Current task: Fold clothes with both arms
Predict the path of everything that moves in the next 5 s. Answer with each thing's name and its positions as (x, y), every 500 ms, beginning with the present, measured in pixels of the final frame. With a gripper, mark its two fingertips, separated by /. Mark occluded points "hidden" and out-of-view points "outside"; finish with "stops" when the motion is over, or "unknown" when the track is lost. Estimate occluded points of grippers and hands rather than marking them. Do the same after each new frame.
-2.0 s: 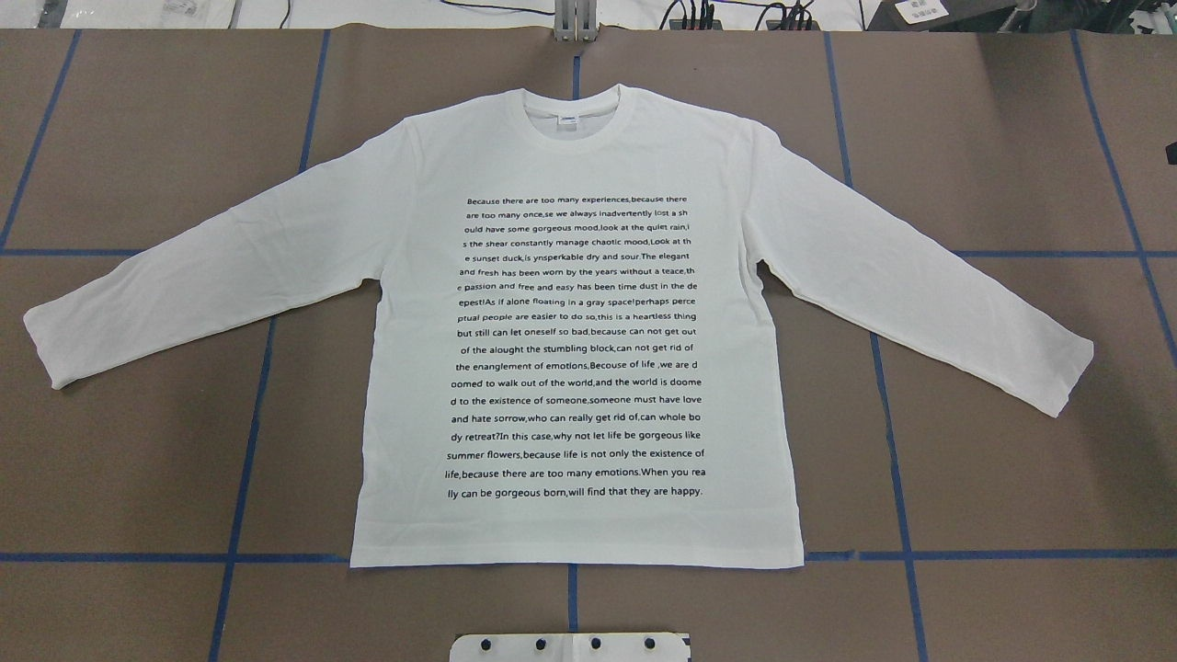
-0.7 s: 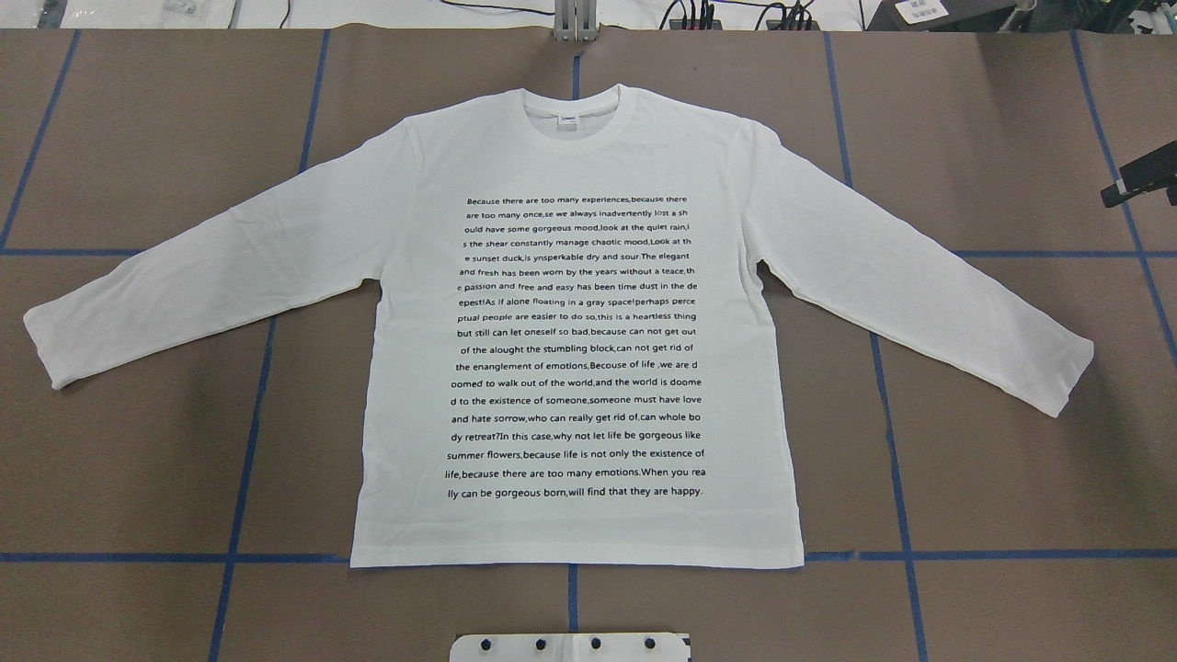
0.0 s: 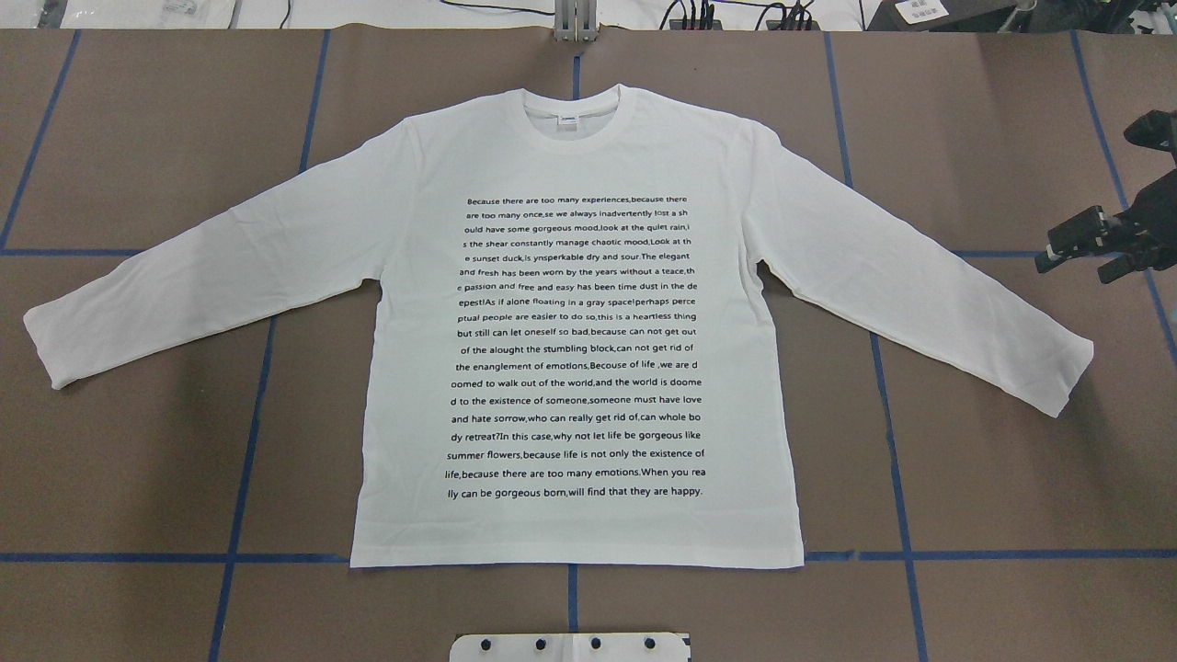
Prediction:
white long-sleeve printed shirt: (570, 320) (570, 320) (570, 320) (570, 320) (570, 320) (570, 320) (570, 320) (566, 318) (521, 318) (510, 321) (504, 324)
robot's right gripper: (1040, 269)/(1099, 278) (1041, 314)/(1093, 328) (1059, 335)/(1107, 349) (1071, 349)/(1110, 360) (1068, 349)/(1101, 358) (1077, 350)/(1092, 354) (1070, 339)/(1071, 339) (914, 232)/(915, 233) (674, 88)/(675, 89) (456, 96)/(457, 98) (393, 130)/(394, 131)

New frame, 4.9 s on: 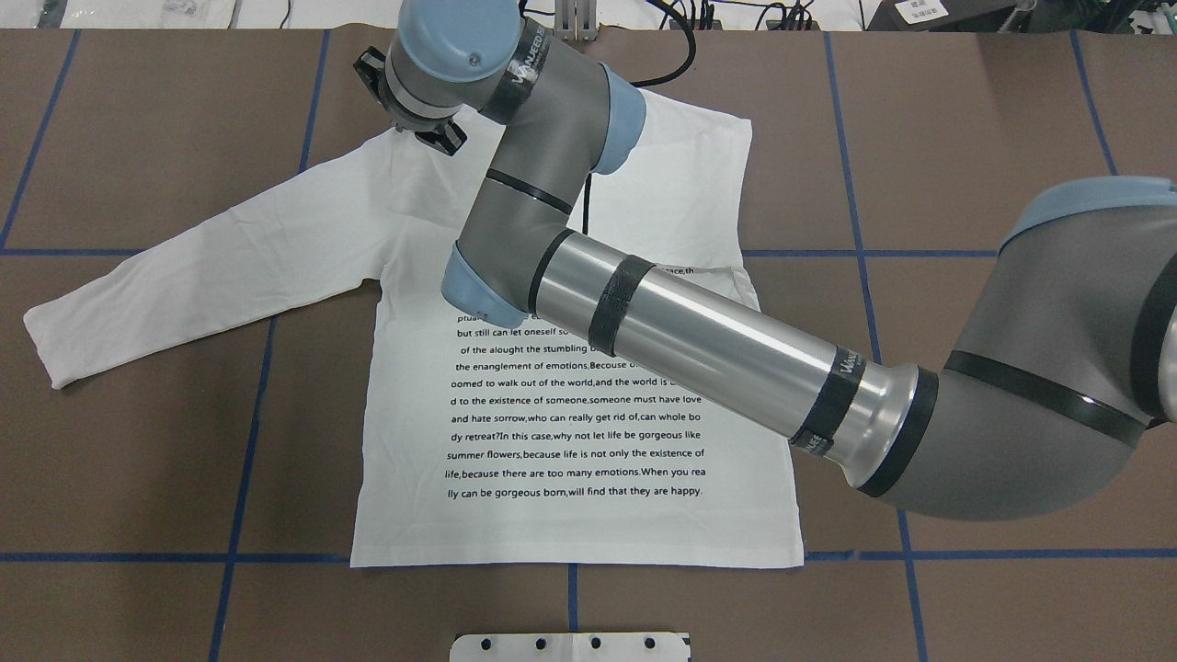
white long-sleeve printed shirt: (504, 324) (504, 324) (504, 324) (504, 324) (504, 324) (504, 324) (504, 324) (504, 324) (504, 324) (508, 324) (542, 324)
robot's left gripper: outside outside outside (6, 224)/(53, 225) (13, 278)/(59, 278) (22, 291)/(65, 292) (23, 303)/(64, 305) (22, 311)/(58, 312) (45, 314)/(46, 314) (135, 256)/(136, 256) (326, 178)/(327, 178)
robot's right gripper: (400, 124)/(401, 125) (385, 144)/(386, 145) (369, 125)/(409, 160) (414, 89)/(470, 146) (493, 80)/(545, 137) (504, 85)/(556, 143) (505, 87)/(556, 144) (504, 89)/(556, 146) (503, 88)/(555, 146) (586, 93)/(636, 149) (741, 97)/(790, 146)

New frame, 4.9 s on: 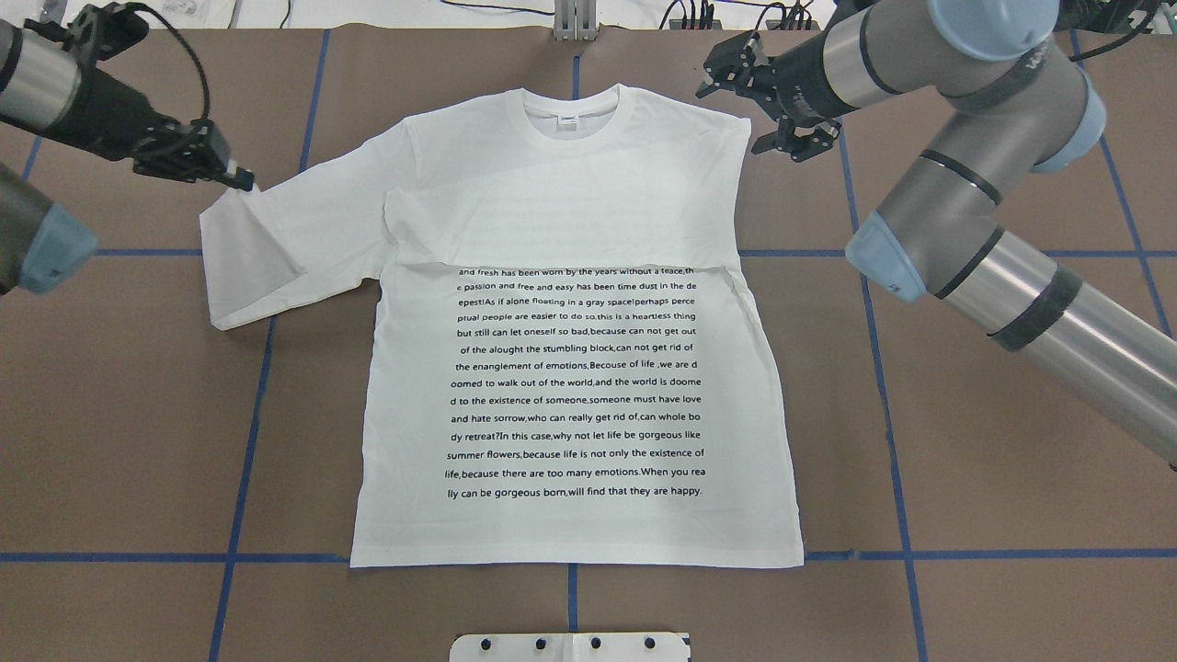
white long-sleeve printed shirt: (539, 324) (554, 327) (566, 332) (576, 336) stops
robot's left gripper: (278, 182)/(279, 182) (509, 181)/(510, 181) (672, 210)/(673, 210) (735, 249)/(736, 248) (735, 257)/(750, 251) (626, 289)/(676, 273) (488, 285)/(538, 277) (437, 248)/(487, 241) stops
robot's right gripper: (715, 95)/(765, 146) (787, 110)/(835, 157) (820, 129)/(868, 171) (834, 132)/(882, 172) (853, 143)/(901, 183) (824, 208)/(874, 246) (728, 357)/(789, 397) (718, 496)/(781, 537) (747, 529)/(806, 568) (752, 533)/(810, 572) (758, 535)/(812, 573)

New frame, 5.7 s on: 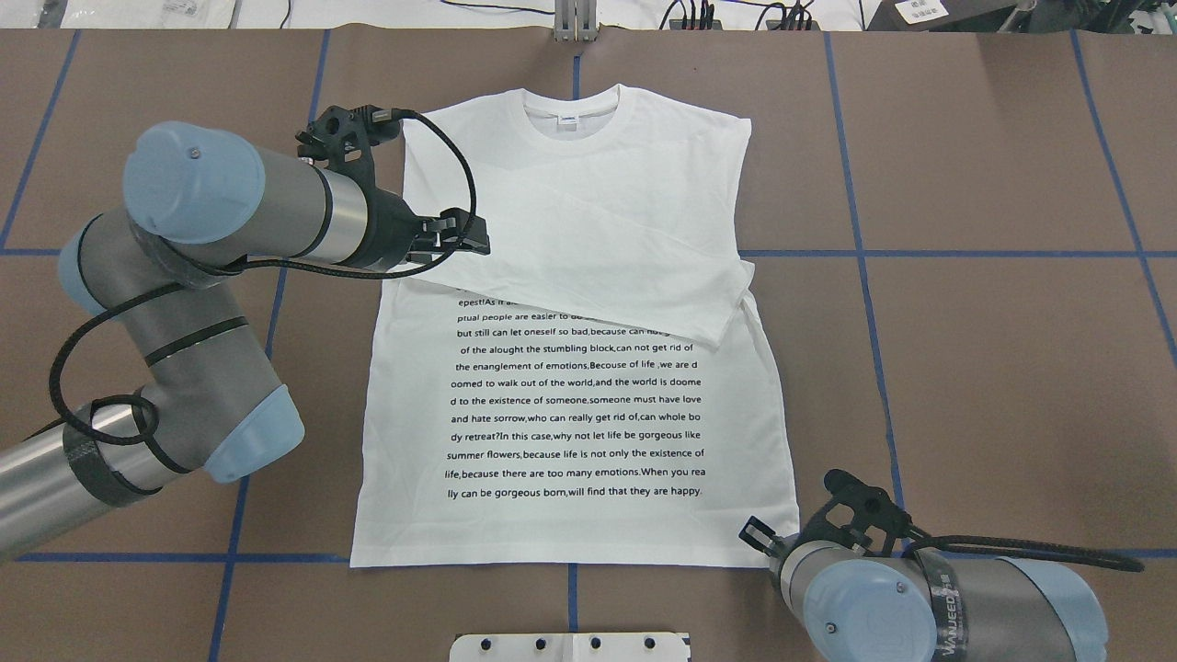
white long-sleeve printed shirt: (576, 336) (576, 336) (576, 336) (576, 336) (576, 336) (576, 339) (576, 364) (571, 364) (571, 301) (576, 266) (572, 253)
robot's left gripper: (434, 256)/(487, 247) (402, 309)/(454, 289) (353, 480)/(406, 458) (339, 553)/(394, 533) (350, 561)/(381, 549) (371, 562)/(371, 562) (376, 599)/(376, 598) (381, 558)/(382, 558) (388, 342)/(388, 342) (371, 208)/(371, 208) (389, 165)/(389, 165)
robot's right gripper: (779, 551)/(783, 555) (775, 557)/(777, 558) (774, 557)/(775, 558) (772, 556)/(774, 558) (770, 555)/(771, 557) (768, 553)/(770, 554) (796, 566)/(798, 567) (785, 506)/(787, 508) (766, 318)/(768, 320) (779, 197)/(781, 198) (751, 153)/(752, 154)

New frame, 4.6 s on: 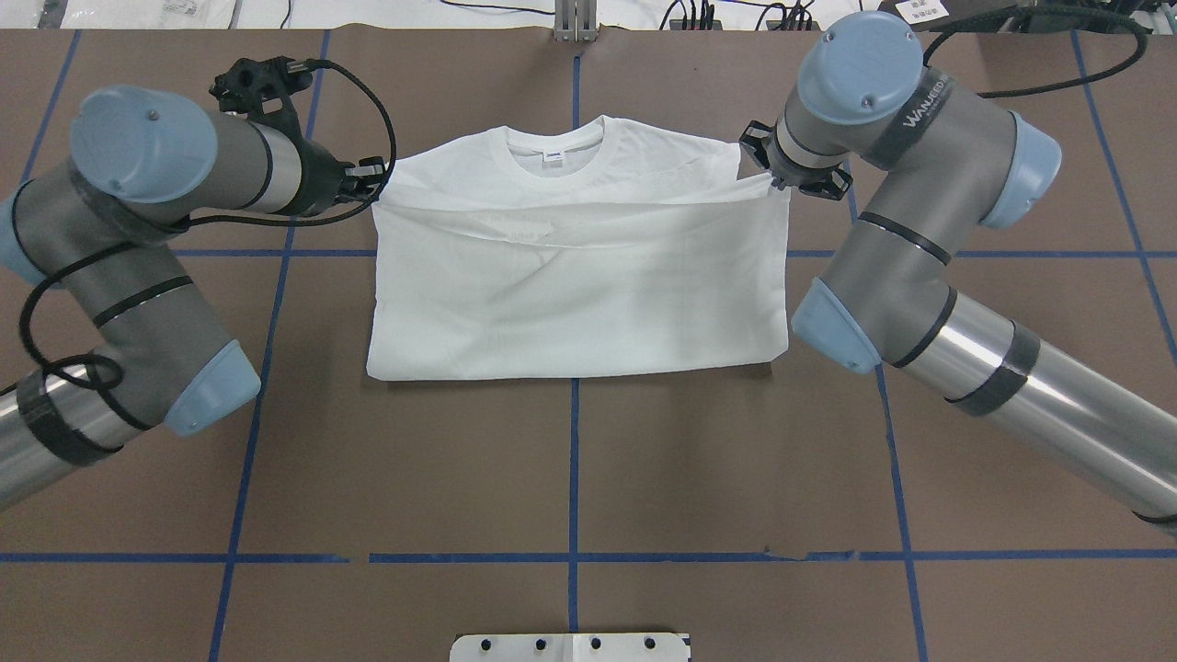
white long-sleeve printed shirt: (577, 259) (570, 250) (561, 237) (559, 230) (559, 230) (559, 230) (559, 230) (559, 230) (559, 230) (566, 241) (596, 291)
robot's left gripper: (376, 192)/(376, 192) (389, 163)/(389, 162) (376, 156)/(376, 156) (354, 154)/(371, 149) (337, 145)/(364, 138) (337, 142)/(366, 135) (336, 141)/(367, 133) (337, 141)/(368, 133) (336, 141)/(368, 133) (338, 139)/(369, 131) (364, 138)/(395, 127)
robot's right gripper: (778, 181)/(780, 182) (743, 149)/(745, 150) (736, 145)/(738, 146) (731, 144)/(737, 147) (722, 115)/(765, 143) (714, 190)/(759, 232) (718, 256)/(762, 302) (717, 290)/(760, 333) (730, 304)/(748, 323) (739, 315)/(741, 317) (748, 425)/(751, 427)

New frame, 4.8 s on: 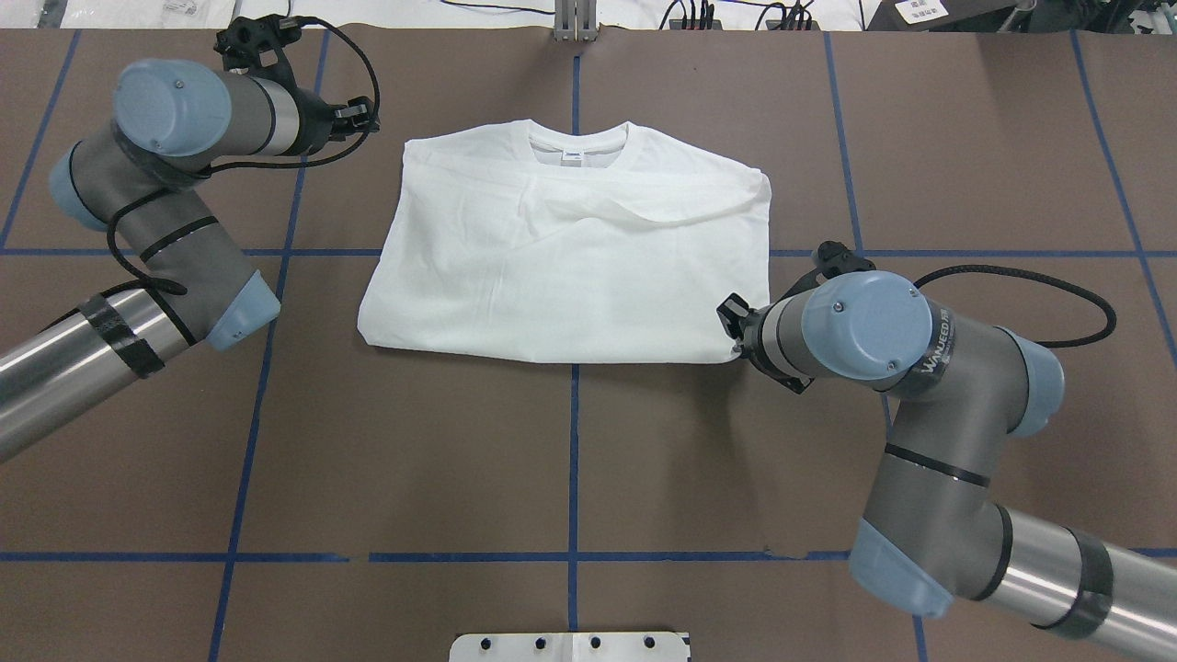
white long-sleeve printed shirt: (572, 250) (620, 332) (667, 412) (684, 456) (684, 456) (685, 456) (675, 449) (644, 424) (607, 377) (569, 330) (561, 320)
robot's left gripper: (347, 132)/(378, 124) (382, 168)/(412, 153) (393, 342)/(426, 322) (414, 455)/(459, 428) (440, 459)/(483, 435) (448, 454)/(478, 437) (448, 398)/(449, 398) (430, 286)/(430, 286) (466, 154)/(467, 153) (470, 117)/(481, 111) (404, 126)/(435, 108)
robot's right gripper: (741, 351)/(744, 353) (767, 521)/(770, 523) (778, 656)/(782, 659) outside (750, 637)/outside (742, 606)/(821, 660) (742, 599)/(821, 654) (744, 581)/(821, 637) (711, 482)/(780, 537) (670, 397)/(736, 444) (631, 398)/(703, 422)

